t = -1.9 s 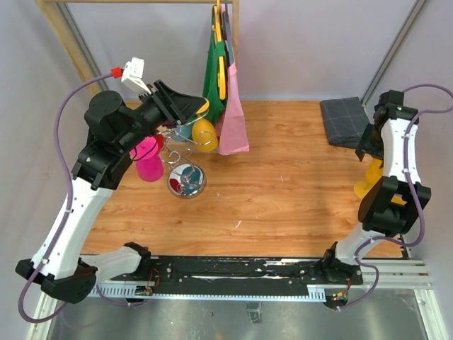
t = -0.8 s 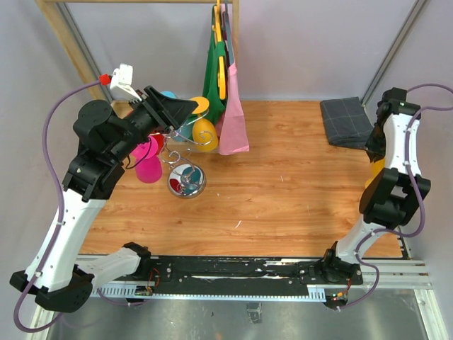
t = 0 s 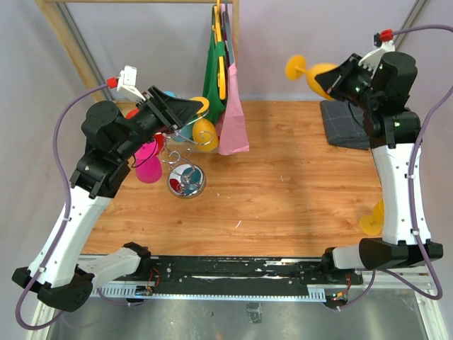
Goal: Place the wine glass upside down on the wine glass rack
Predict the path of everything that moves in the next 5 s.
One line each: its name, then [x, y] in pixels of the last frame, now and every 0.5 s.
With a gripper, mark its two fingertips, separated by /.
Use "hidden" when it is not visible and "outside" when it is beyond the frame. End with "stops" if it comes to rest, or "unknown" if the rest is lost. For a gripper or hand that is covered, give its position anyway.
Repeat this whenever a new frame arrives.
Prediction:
yellow wine glass: [317, 77] [280, 27] [252, 30] [234, 55] [225, 66] [216, 73] [208, 79] [198, 76] [183, 76] [187, 116] [188, 142]
robot's left gripper: [194, 105]/[201, 102] [199, 96]/[200, 94] [193, 81]/[185, 80] [178, 80]/[160, 82] [178, 84]/[159, 86] [180, 87]/[163, 88] [167, 83]/[166, 83] [162, 85]/[162, 85] [146, 91]/[146, 91] [160, 123]/[160, 123] [176, 138]/[176, 138]
robot's right gripper: [316, 76]/[317, 76] [291, 27]/[291, 27] [274, 36]/[273, 36] [256, 68]/[255, 68] [251, 72]/[251, 72] [243, 77]/[242, 77] [234, 86]/[233, 86] [239, 87]/[228, 84] [271, 70]/[259, 66] [282, 58]/[271, 57] [280, 56]/[270, 56]

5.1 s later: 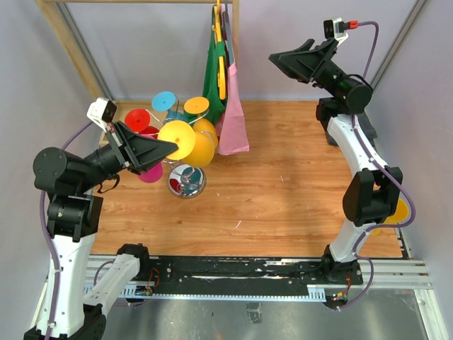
yellow wine glass: [188, 144] [187, 165] [187, 169] [185, 167] [183, 163] [178, 155] [170, 154] [167, 158] [168, 163] [171, 168] [174, 170]
robot's left gripper: [178, 142]/[178, 142] [183, 159]/[183, 159] [185, 162]/[185, 162] [185, 159]/[185, 159] [184, 155]/[184, 155] [177, 146]/[177, 146] [170, 145]/[170, 145] [168, 150]/[168, 150] [168, 157]/[168, 157] [172, 162]/[172, 162] [176, 166]/[177, 164]

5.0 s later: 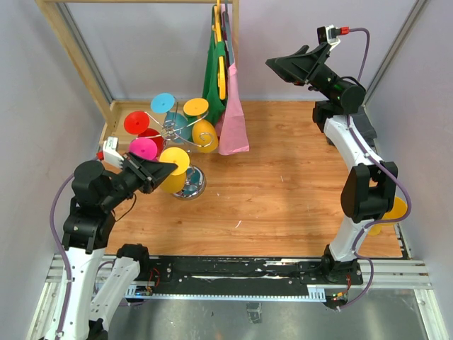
yellow wine glass: [384, 215] [384, 215] [384, 215] [384, 215] [384, 215] [384, 215] [384, 215] [384, 215] [383, 212] [380, 195] [361, 132]
robot's left gripper: [176, 165]/[176, 164] [175, 175]/[178, 167] [164, 164]/[169, 160] [160, 125]/[167, 121] [161, 111]/[169, 108] [166, 113]/[173, 112] [172, 115]/[179, 113] [173, 115]/[181, 113] [173, 114]/[181, 113] [173, 114]/[180, 112] [171, 109]/[178, 107]
robot's right gripper: [276, 60]/[267, 61] [276, 60]/[267, 61] [269, 68]/[266, 71] [280, 103]/[292, 106] [334, 152]/[356, 157] [366, 179]/[385, 190] [369, 193]/[387, 205] [371, 195]/[386, 207] [373, 200]/[378, 204] [379, 187]/[379, 187] [356, 121]/[357, 122]

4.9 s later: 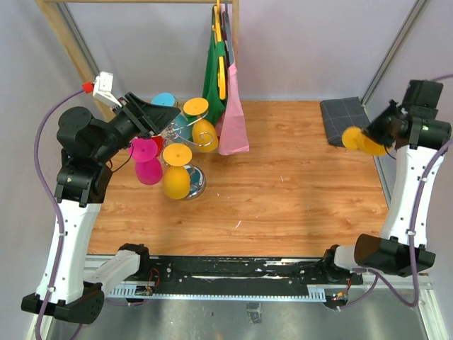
yellow wine glass: [367, 141] [309, 59] [263, 21] [249, 20] [236, 39] [224, 60] [194, 81] [187, 81] [181, 73] [176, 66] [182, 63]
robot's left gripper: [171, 110]/[178, 107] [168, 108]/[174, 104] [171, 101]/[175, 96] [178, 98]/[178, 93] [176, 89]/[171, 84] [170, 84]/[154, 80] [160, 90]/[143, 92] [153, 95]/[153, 95] [143, 88]/[143, 88] [148, 82]/[148, 82] [158, 89]/[158, 89]
robot's right gripper: [363, 131]/[364, 132] [311, 58]/[311, 59] [268, 22]/[268, 23] [264, 28]/[264, 28] [258, 47]/[258, 47] [254, 71]/[253, 70] [222, 84]/[221, 84] [220, 85]/[219, 85] [230, 89]/[217, 86] [260, 76]/[247, 71] [257, 70]/[250, 68]

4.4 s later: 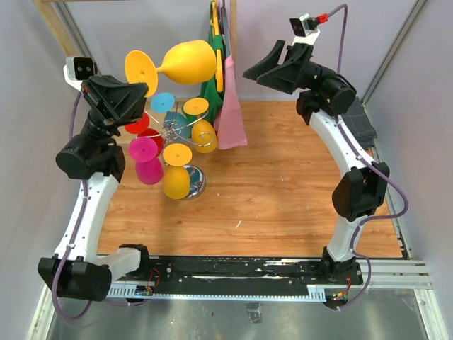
yellow wine glass: [176, 66] [181, 63] [187, 60] [213, 71] [227, 107] [229, 121] [227, 131] [222, 136] [215, 134] [207, 133] [202, 136]
robot's left gripper: [146, 82]/[146, 82] [156, 91]/[156, 91] [174, 71]/[174, 71] [211, 71]/[211, 71] [226, 108]/[226, 108] [229, 119]/[229, 119] [231, 125]/[231, 125] [220, 122]/[220, 122] [213, 120]/[213, 120] [207, 118]/[207, 118] [201, 122]/[201, 122]
robot's right gripper: [257, 79]/[244, 74] [258, 69]/[250, 67] [256, 75]/[251, 74] [263, 75]/[259, 74] [267, 75]/[263, 74] [266, 77]/[263, 76] [266, 78]/[263, 78] stops

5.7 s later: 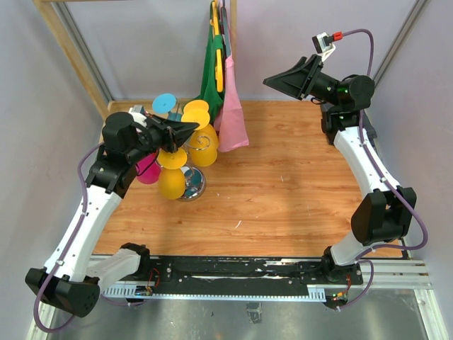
yellow wine glass: [200, 140] [200, 145] [198, 148] [197, 149] [196, 151] [197, 151] [201, 151] [205, 150] [207, 146] [205, 151] [204, 156]
robot's left gripper: [197, 124]/[197, 124] [199, 128]/[199, 128] [196, 131]/[196, 131] [197, 134]/[197, 134] [197, 137]/[197, 137] [199, 138]/[199, 138] [205, 140]/[205, 140] [208, 141]/[208, 141] [211, 136]/[211, 136] [210, 135]/[211, 131] [210, 138]/[212, 129]

